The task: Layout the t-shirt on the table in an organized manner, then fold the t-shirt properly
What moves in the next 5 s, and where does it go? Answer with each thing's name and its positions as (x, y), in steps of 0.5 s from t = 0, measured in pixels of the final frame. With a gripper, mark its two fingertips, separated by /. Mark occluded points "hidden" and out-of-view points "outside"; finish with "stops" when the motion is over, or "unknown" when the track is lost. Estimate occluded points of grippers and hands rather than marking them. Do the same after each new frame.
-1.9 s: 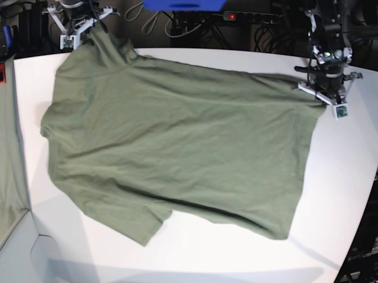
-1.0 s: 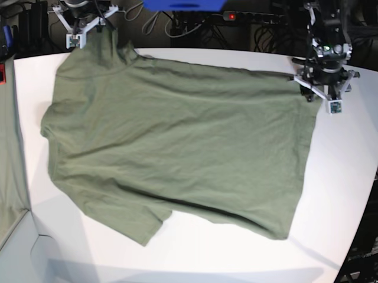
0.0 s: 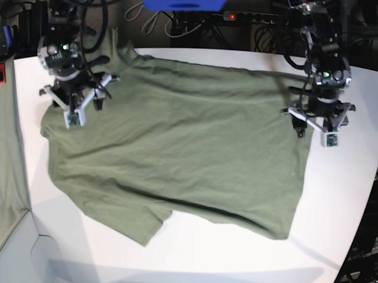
green t-shirt: (176, 141) (179, 140) (193, 133) (203, 126) (198, 127) (195, 126) (192, 126) (191, 125) stops
robot's left gripper: (321, 135)/(300, 136) (308, 130)/(289, 132) (328, 109)/(309, 109) (327, 106)/(307, 105) (321, 103)/(302, 103) (321, 103)/(302, 104) (320, 103)/(301, 104) (325, 120)/(304, 120) (313, 151)/(293, 153) (317, 152)/(299, 155) (328, 153)/(309, 155)
robot's right gripper: (100, 107)/(82, 110) (105, 152)/(89, 154) (105, 164)/(88, 166) (126, 194)/(110, 197) (152, 200)/(137, 204) (113, 200)/(98, 200) (75, 220)/(60, 216) (94, 196)/(78, 193) (94, 161)/(78, 160) (85, 138)/(69, 137) (89, 146)/(72, 145)

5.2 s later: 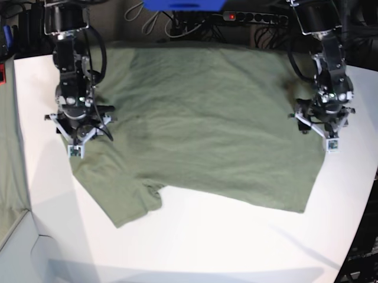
green t-shirt: (189, 124) (187, 136) (185, 145) (178, 143) (175, 142) (167, 144) (167, 144) (169, 146) (172, 147) (174, 148) (176, 148)
robot's left gripper: (323, 132)/(304, 133) (315, 158)/(297, 162) (317, 150)/(298, 154) (322, 148)/(302, 150) (319, 129)/(299, 131) (320, 137)/(300, 139) (275, 180)/(255, 179) (285, 186)/(266, 187) (303, 193)/(285, 194) (309, 202)/(289, 203) (294, 125)/(273, 125)
robot's right gripper: (93, 138)/(77, 136) (87, 179)/(72, 177) (73, 193)/(58, 190) (73, 198)/(57, 196) (91, 140)/(75, 139) (76, 160)/(60, 159) (84, 153)/(67, 152) (67, 147)/(50, 144) (65, 135)/(49, 133) (64, 142)/(48, 139) (67, 144)/(50, 141)

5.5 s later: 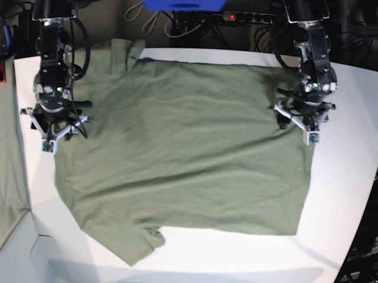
robot's left gripper: (301, 127)/(282, 127) (309, 139)/(287, 139) (331, 97)/(310, 95) (329, 75)/(310, 74) (330, 75)/(311, 73) (333, 83)/(313, 81) (324, 83)/(312, 82) (319, 86)/(318, 86) stops
robot's right gripper: (67, 140)/(51, 137) (62, 136)/(46, 132) (63, 119)/(47, 115) (60, 109)/(45, 104) (59, 105)/(43, 100) (55, 104)/(40, 100) (54, 104)/(39, 99) (58, 95)/(41, 90) (92, 72)/(75, 70) (96, 63)/(79, 61) (90, 65)/(89, 65)

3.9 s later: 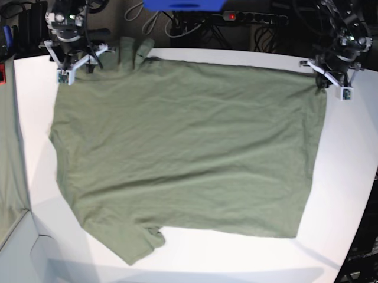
green t-shirt: (180, 149) (180, 149) (180, 149) (180, 150) (179, 157) (177, 169) (177, 175) (177, 177) stops
robot's left gripper: (320, 88)/(319, 88) (320, 88)/(319, 88) (321, 88)/(319, 88) (325, 95)/(324, 95) (330, 110)/(329, 110) (333, 141)/(331, 141) (322, 155)/(321, 155) (316, 156)/(315, 156) (314, 160)/(313, 161) (314, 159)/(304, 160) (317, 154)/(297, 155)
robot's right gripper: (92, 73)/(75, 71) (94, 64)/(77, 62) (90, 65)/(89, 65) (84, 78)/(83, 78) (75, 99)/(74, 99) (74, 124)/(73, 123) (75, 139)/(74, 139) (81, 157)/(79, 157) (81, 155)/(80, 154) (85, 155)/(71, 154) (86, 125)/(68, 124)

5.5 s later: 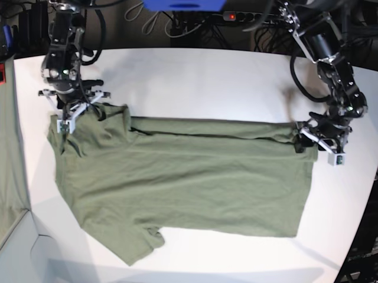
green t-shirt: (177, 178) (177, 179) (178, 179) (178, 179) (178, 179) (178, 179) (178, 179) (178, 178) (179, 173) (179, 170) (181, 169)
robot's left gripper: (317, 151)/(297, 152) (319, 150)/(299, 150) (320, 157)/(300, 157) (325, 168)/(305, 168) (321, 142)/(301, 141) (317, 141)/(298, 142) (311, 140)/(302, 140) (307, 137)/(306, 138) (310, 133)/(309, 133) (322, 134)/(321, 134) (333, 163)/(331, 163)
robot's right gripper: (82, 113)/(81, 112) (71, 158)/(70, 158) (79, 190)/(78, 189) (85, 191)/(71, 189) (71, 164)/(51, 161) (70, 151)/(50, 149) (53, 134)/(34, 132) (64, 122)/(46, 119) (63, 124)/(62, 124) (48, 125)/(46, 125) (43, 150)/(41, 150)

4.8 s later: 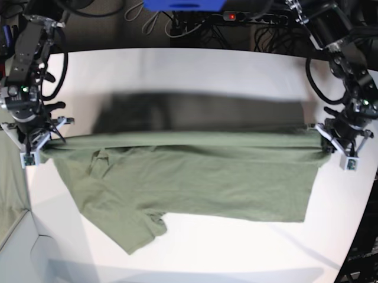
green t-shirt: (178, 179) (185, 155) (191, 130) (194, 122) (194, 119) stops
robot's left gripper: (327, 152)/(325, 152) (331, 138)/(330, 138) (338, 92)/(337, 92) (334, 80)/(332, 79) (341, 77)/(322, 73) (375, 103)/(353, 101) (371, 136)/(350, 138) (344, 154)/(323, 154) (341, 155)/(321, 155) (338, 158)/(319, 160) (330, 168)/(312, 172)
robot's right gripper: (44, 147)/(42, 147) (49, 123)/(47, 123) (60, 74)/(58, 74) (69, 60)/(67, 60) (83, 55)/(67, 58) (48, 74)/(30, 75) (61, 140)/(43, 144) (93, 183)/(74, 186) (103, 182)/(84, 182) (98, 181)/(96, 181) (98, 181)/(96, 181)

